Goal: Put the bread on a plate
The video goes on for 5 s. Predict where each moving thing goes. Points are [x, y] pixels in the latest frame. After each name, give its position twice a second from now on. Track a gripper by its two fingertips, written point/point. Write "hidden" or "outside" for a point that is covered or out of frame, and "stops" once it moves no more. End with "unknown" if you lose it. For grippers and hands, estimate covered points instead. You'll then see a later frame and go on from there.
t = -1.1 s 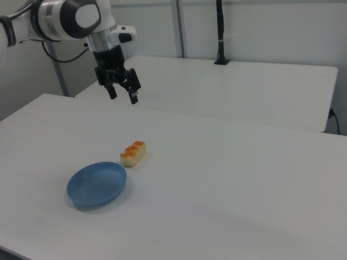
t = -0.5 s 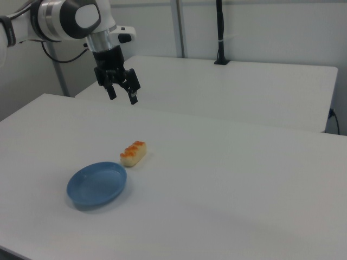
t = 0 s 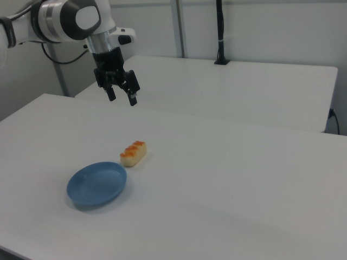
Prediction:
toasted bread roll: [133, 153] [133, 153] [133, 153] [133, 153] [131, 154] [123, 155] [114, 156] [104, 167] [99, 178] stops
gripper: [135, 105]/[115, 101] [138, 109]/[118, 106] [145, 119]/[126, 115] [147, 139]/[130, 134] [145, 153]/[130, 148] [141, 160]/[132, 156] [128, 156]/[120, 153] [108, 175]/[99, 172] [106, 183]/[95, 179] [109, 175]/[91, 168] [110, 130]/[91, 125]

